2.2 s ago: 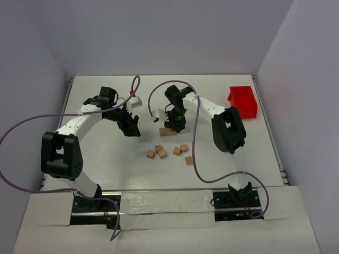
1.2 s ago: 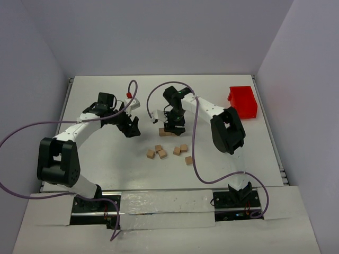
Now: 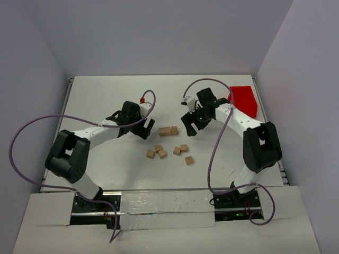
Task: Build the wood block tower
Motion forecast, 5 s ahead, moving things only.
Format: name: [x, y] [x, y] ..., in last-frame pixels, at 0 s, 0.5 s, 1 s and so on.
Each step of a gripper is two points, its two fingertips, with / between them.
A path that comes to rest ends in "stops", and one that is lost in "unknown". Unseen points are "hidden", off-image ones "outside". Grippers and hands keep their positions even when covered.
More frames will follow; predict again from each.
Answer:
robot's left gripper: [136, 126]/[149, 134] [139, 127]/[152, 135] [141, 126]/[154, 134] [142, 128]/[155, 135] [143, 127]/[156, 134] [145, 126]/[157, 133] [146, 126]/[158, 133] [147, 125]/[159, 132] [147, 126]/[159, 133] [146, 126]/[159, 133] [141, 119]/[154, 126]
robot's right gripper: [188, 135]/[197, 126] [185, 135]/[196, 129] [184, 132]/[196, 127] [181, 132]/[194, 127] [180, 131]/[192, 126] stops

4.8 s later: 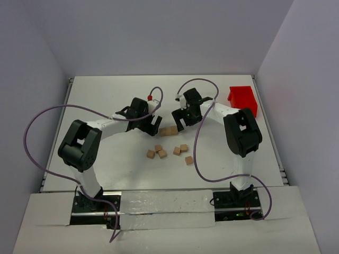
wooden cube: [150, 154] [150, 154] [150, 154] [150, 154] [151, 154] [152, 154] [151, 146] [160, 131] [163, 127] [166, 128] [167, 128]
robot's left gripper: [145, 124]/[157, 132] [130, 113]/[144, 121] [133, 132]/[138, 147] [143, 148]/[143, 161] [149, 146]/[147, 158] [152, 150]/[150, 158] [152, 144]/[152, 149] [159, 127]/[161, 132] [163, 124]/[164, 129] [165, 125]/[166, 130] [166, 126]/[168, 130]
robot's right gripper: [178, 131]/[191, 124] [182, 126]/[196, 118] [191, 127]/[206, 118] [198, 141]/[211, 132] [197, 143]/[210, 134] [196, 144]/[208, 134] [196, 144]/[208, 134] [197, 142]/[210, 133] stops

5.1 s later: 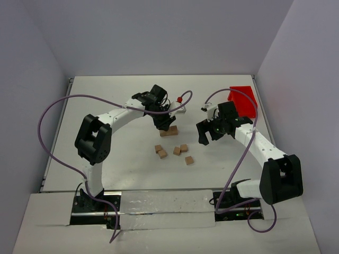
robot's left gripper: [166, 126]/[168, 130] [167, 125]/[168, 130] [167, 126]/[169, 130] [168, 126]/[169, 130] [168, 124]/[170, 133] [166, 118]/[169, 131] [152, 133]/[154, 143] [155, 139]/[157, 149] [156, 143]/[158, 152] [157, 146]/[158, 151] [158, 137]/[158, 142]

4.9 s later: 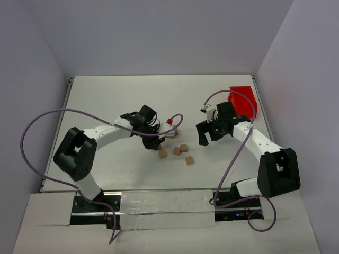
wooden cube: [158, 147] [160, 130] [160, 128] [160, 126] [159, 124] [161, 127] stops
robot's left gripper: [156, 144]/[157, 149] [161, 124]/[162, 129] [159, 127]/[160, 131] [159, 126]/[160, 130] [157, 122]/[158, 127] [158, 126]/[159, 131] [158, 126]/[159, 130] [159, 126]/[160, 131] [160, 127]/[161, 131] [159, 123]/[162, 136] [160, 109]/[164, 124]

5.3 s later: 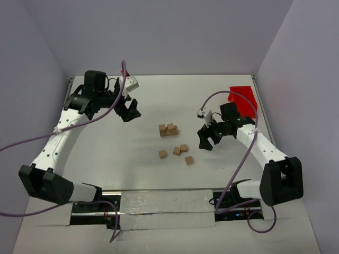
wooden cube: [184, 148] [184, 148] hidden [184, 148] [184, 142] [183, 132] [181, 126] [179, 125] [177, 126] stops
robot's left gripper: [133, 100]/[142, 114] [130, 114]/[138, 126] [131, 116]/[139, 127] stops
robot's right gripper: [199, 147]/[206, 136] [189, 157]/[190, 144] [187, 154]/[187, 142] [185, 152]/[185, 141] [185, 149]/[185, 144] [185, 128]/[184, 122] [184, 128]/[182, 123] [182, 129]/[180, 123] [180, 129]/[179, 123] [178, 128]/[176, 123] [177, 129]/[176, 124]

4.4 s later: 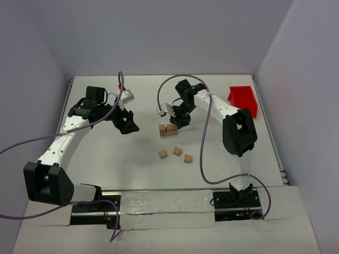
robot's left gripper: [132, 117]/[139, 129] [132, 117]/[139, 129] [131, 117]/[139, 129] [131, 117]/[139, 129] [131, 117]/[139, 129] [129, 114]/[138, 127] [141, 124]/[148, 138] [156, 145]/[159, 156] [158, 150]/[161, 159] [161, 153]/[163, 158] [161, 151]/[162, 156]
robot's right gripper: [178, 129]/[177, 123] [177, 129]/[176, 124] [177, 130]/[176, 125] [177, 130]/[175, 124] [178, 131]/[175, 123] [177, 133]/[173, 118] [195, 119]/[199, 100] [212, 139]/[224, 125] [211, 136]/[225, 125] [210, 137]/[223, 125] [209, 137]/[222, 125]

